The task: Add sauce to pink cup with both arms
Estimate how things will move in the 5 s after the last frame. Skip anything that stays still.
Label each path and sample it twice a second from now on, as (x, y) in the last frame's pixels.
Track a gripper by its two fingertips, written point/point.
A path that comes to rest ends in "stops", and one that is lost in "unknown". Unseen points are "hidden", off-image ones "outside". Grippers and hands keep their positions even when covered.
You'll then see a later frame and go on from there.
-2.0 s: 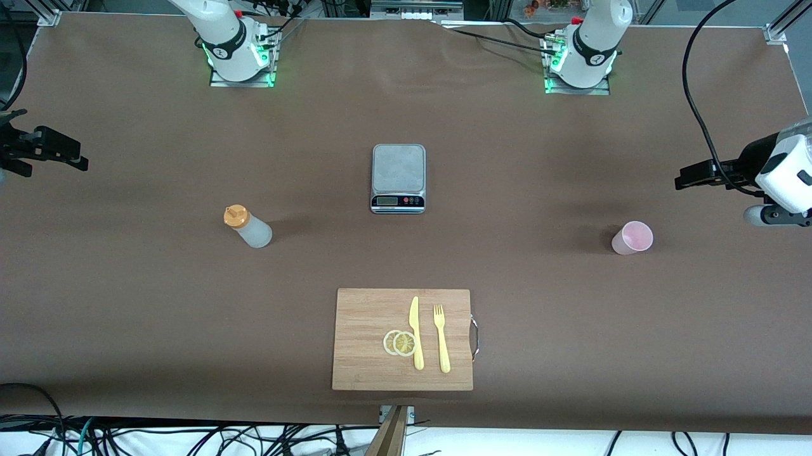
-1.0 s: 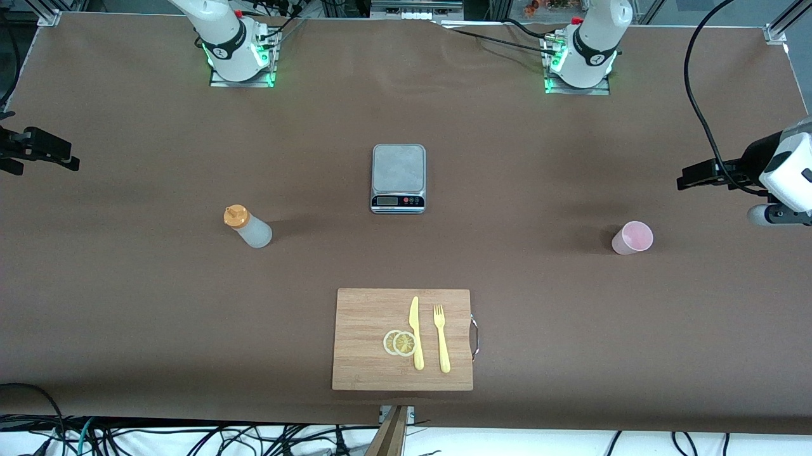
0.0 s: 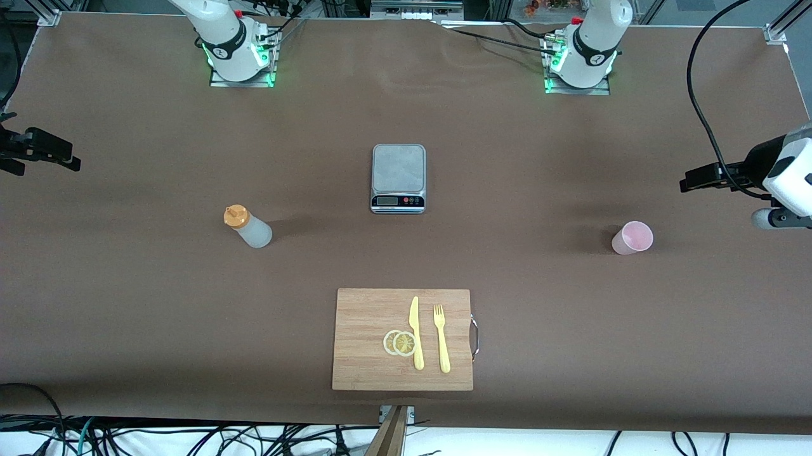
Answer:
pink cup: (632, 238) (632, 238) (632, 238) (632, 238) (632, 238) (632, 238) (632, 238) (632, 238) (631, 236) (613, 234) (551, 226)
robot's left gripper: (683, 186)/(729, 185) (675, 196)/(719, 195) (658, 219)/(699, 221) (652, 230)/(688, 234) (640, 234)/(673, 238) (636, 234)/(667, 238) (634, 234)/(662, 238) (642, 235)/(650, 237) (646, 235)/(647, 235) (629, 235)/(630, 235) (567, 230)/(568, 231)

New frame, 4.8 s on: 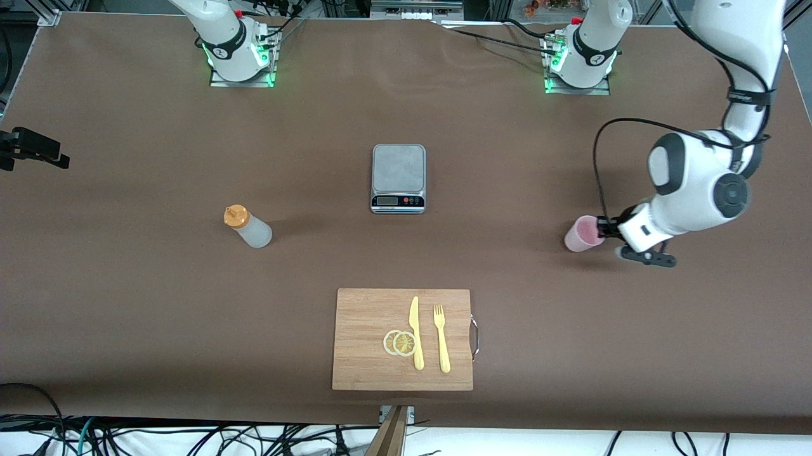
pink cup: (585, 233) (507, 218) (447, 186) (413, 156) (402, 160) stops
robot's left gripper: (598, 234)/(599, 235) (520, 217)/(521, 217) (462, 184)/(463, 184) (426, 151)/(427, 151) (414, 154)/(415, 154) (413, 156)/(415, 156) (399, 158)/(423, 156) (398, 158)/(433, 155) (478, 187)/(518, 183) (608, 206)/(652, 205) (674, 194)/(719, 192)
robot's right gripper: (14, 165)/(65, 163) (14, 165)/(65, 163) (11, 164)/(62, 163) (11, 164)/(63, 163) (12, 164)/(63, 162) (13, 162)/(64, 161) (15, 163)/(66, 161) (22, 164)/(72, 161) (95, 171)/(138, 160) (147, 215)/(173, 187) (175, 235)/(190, 201)

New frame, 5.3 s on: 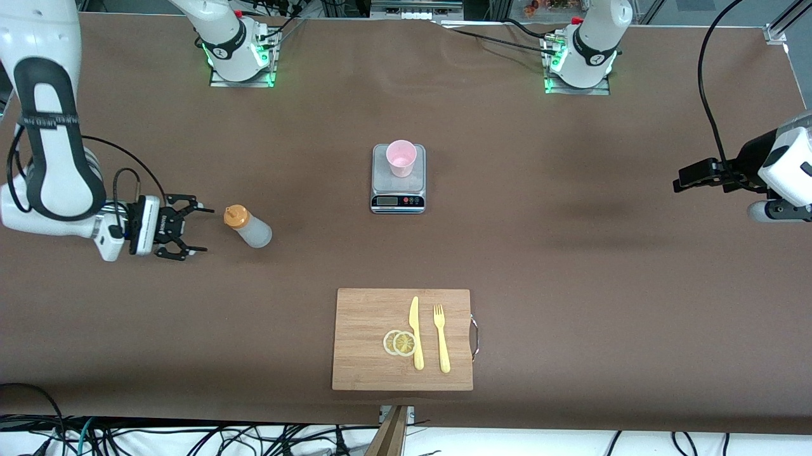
sauce bottle with orange cap: (249, 227) (249, 227) (253, 222) (260, 220) (283, 213) (321, 193) hidden hidden (341, 156) (343, 153) (346, 148)
robot's right gripper: (204, 247)/(211, 212) (242, 240)/(241, 206) (254, 233)/(251, 203) (263, 229)/(261, 210) (286, 224)/(282, 209) (319, 201)/(315, 186) (345, 189)/(343, 174) (337, 172)/(335, 156) (340, 162)/(339, 147) (339, 163)/(339, 149) (343, 155)/(345, 142)

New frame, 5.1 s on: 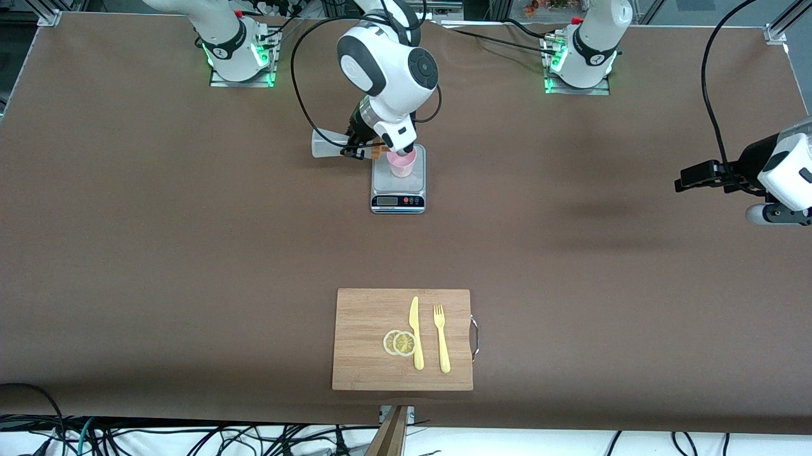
sauce bottle with orange cap: (346, 147) (344, 145) (343, 143) (343, 143) (346, 140) (348, 139) (331, 150) (315, 161) (293, 173) (255, 187) (243, 189)
robot's right gripper: (344, 154)/(346, 141) (339, 153)/(341, 139) (339, 150)/(340, 137) (339, 150)/(340, 137) (339, 149)/(341, 136) (344, 146)/(347, 133) (346, 154)/(348, 140) (320, 172)/(321, 156) (282, 186)/(280, 169) (258, 196)/(253, 181) (249, 194)/(243, 180)

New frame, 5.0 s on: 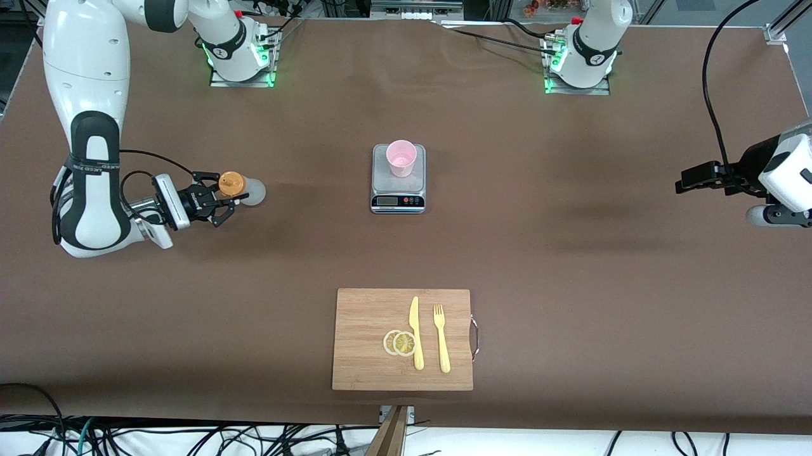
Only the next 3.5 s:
robot's right gripper: (249, 194)/(243, 180) (244, 191)/(239, 181) (239, 200)/(228, 178) (213, 206)/(196, 173) (160, 197)/(152, 162) (108, 175)/(118, 145) (80, 149)/(113, 126) (65, 140)/(108, 127)

